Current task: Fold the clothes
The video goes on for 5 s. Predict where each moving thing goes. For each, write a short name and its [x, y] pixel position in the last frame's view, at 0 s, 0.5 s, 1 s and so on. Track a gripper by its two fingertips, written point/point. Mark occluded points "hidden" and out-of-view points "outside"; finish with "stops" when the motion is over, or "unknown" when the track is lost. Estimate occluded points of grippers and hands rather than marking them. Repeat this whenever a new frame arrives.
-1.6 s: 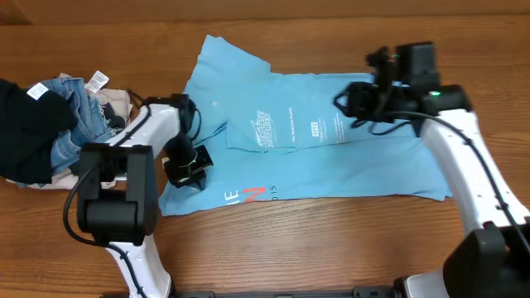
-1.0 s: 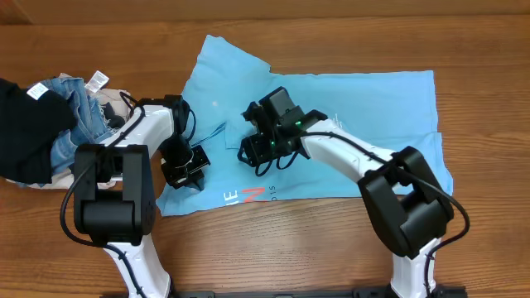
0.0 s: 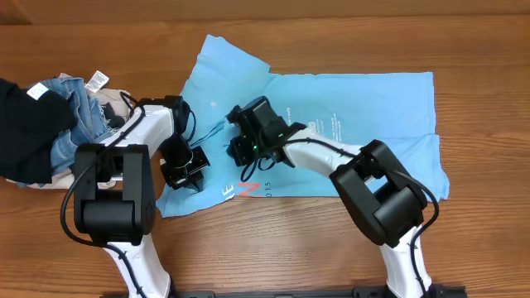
robot's left gripper: [199, 191]/[200, 191] [198, 192]/[198, 192] [191, 185]/[191, 185] [197, 134]/[198, 134] [201, 135]/[202, 135] [206, 139]/[208, 140] [180, 121]/[183, 121] [166, 110]/[174, 110] [192, 147]/[199, 146] [203, 183]/[213, 180] [179, 181]/[189, 175]
robot's right gripper: [235, 151]/[235, 151] [268, 125]/[268, 125] [284, 122]/[284, 122] [247, 143]/[247, 143] [238, 155]/[238, 155] [243, 159]/[243, 159] [244, 161]/[244, 161] [250, 158]/[256, 157] [392, 136]/[395, 138] [399, 184]/[399, 184] [411, 201]/[411, 201]

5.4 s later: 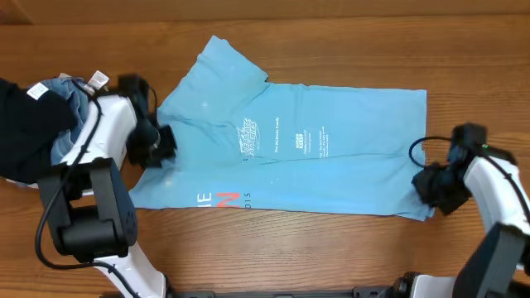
robot's left gripper: [162, 164]/[173, 159] [166, 55]/[189, 51] [186, 54]/[211, 47] [191, 54]/[214, 50] [197, 60]/[211, 59] [212, 68]/[212, 68] [208, 74]/[208, 74] [207, 76]/[207, 76] [207, 78]/[207, 78] stops
robot's right gripper: [421, 197]/[421, 197] [415, 99]/[427, 109] [399, 107]/[410, 117] [386, 118]/[398, 127] [385, 120]/[396, 127] [424, 89]/[433, 94] [415, 99]/[430, 109] [418, 96]/[428, 102] [418, 94]/[435, 104] [411, 95]/[424, 102] [414, 101]/[414, 101]

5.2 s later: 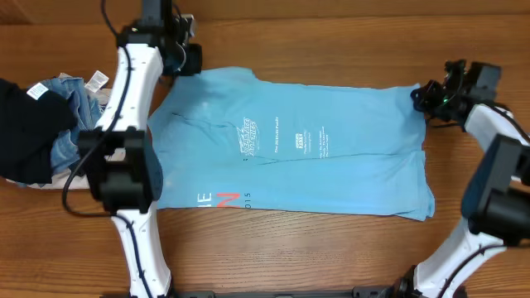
light blue t-shirt: [287, 147] [285, 157] [284, 162] [283, 165] stops
robot's left gripper: [196, 65]/[196, 65] [175, 80]/[175, 80] [145, 109]/[147, 110] [139, 119]/[139, 119] [141, 124]/[149, 123] [135, 100]/[161, 97] [222, 117]/[236, 124] [222, 117]/[226, 120] [216, 112]/[222, 116] [219, 113]/[221, 115] [214, 106]/[234, 118]
robot's right gripper: [415, 95]/[415, 95] [418, 114]/[418, 114] [431, 143]/[431, 143] [432, 151]/[433, 152] [424, 145]/[437, 155] [398, 112]/[412, 123] [365, 119]/[381, 126] [365, 120]/[382, 127] stops

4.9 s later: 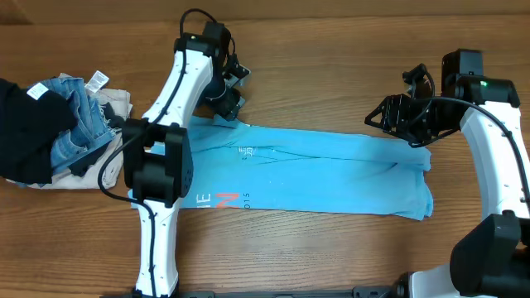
robot's left gripper: [213, 104]/[234, 117] [222, 116]/[222, 117] [219, 118]/[219, 118] [226, 121]/[226, 121] [218, 168]/[218, 168] [215, 184]/[225, 186] [172, 138]/[195, 134] [178, 144]/[190, 142] [172, 137]/[186, 134] [168, 166]/[168, 166] [135, 183]/[148, 181]

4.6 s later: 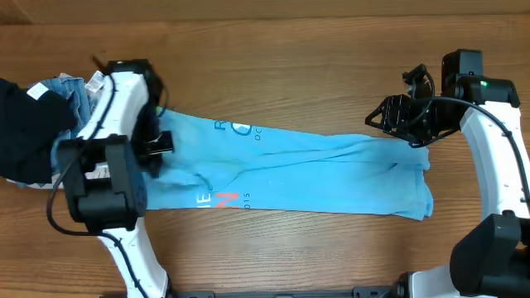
robot's left gripper: [160, 175]/[160, 175] [139, 181]/[145, 180] [178, 150]/[198, 146] [197, 154]/[216, 155] stops
robot's right gripper: [365, 123]/[382, 130] [366, 123]/[382, 130] [395, 126]/[412, 138] [383, 139]/[403, 150] [375, 144]/[388, 152] [387, 140]/[387, 140] [378, 179]/[387, 184] [391, 150]/[404, 160] [401, 173]/[401, 173] [405, 175]/[419, 185] [434, 196]/[435, 198]

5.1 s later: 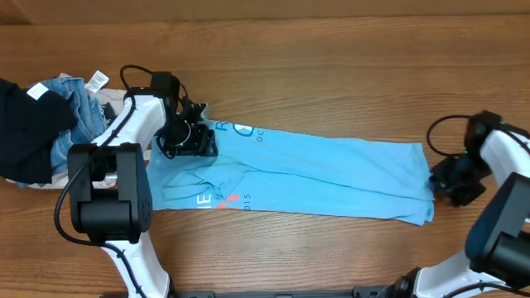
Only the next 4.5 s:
light blue t-shirt: [283, 171] [281, 169] [271, 161] [271, 161] [271, 161] [271, 161] [271, 161] [271, 159] [272, 152] [272, 152]
robot's left gripper: [197, 154]/[217, 154] [195, 157]/[216, 156] [186, 137]/[211, 135] [183, 139]/[209, 138] [182, 139]/[209, 138] [182, 139]/[209, 138] [182, 139]/[209, 138] [182, 139]/[210, 138] [182, 139]/[211, 138] [163, 95]/[199, 93]
robot's right gripper: [433, 191]/[446, 204] [412, 156]/[414, 158] [409, 153]/[409, 153] [425, 139]/[425, 139] [400, 148]/[408, 155] [401, 146]/[411, 154] [414, 143]/[425, 151] [407, 149]/[407, 149] [412, 134]/[425, 148] [424, 148]/[441, 170]

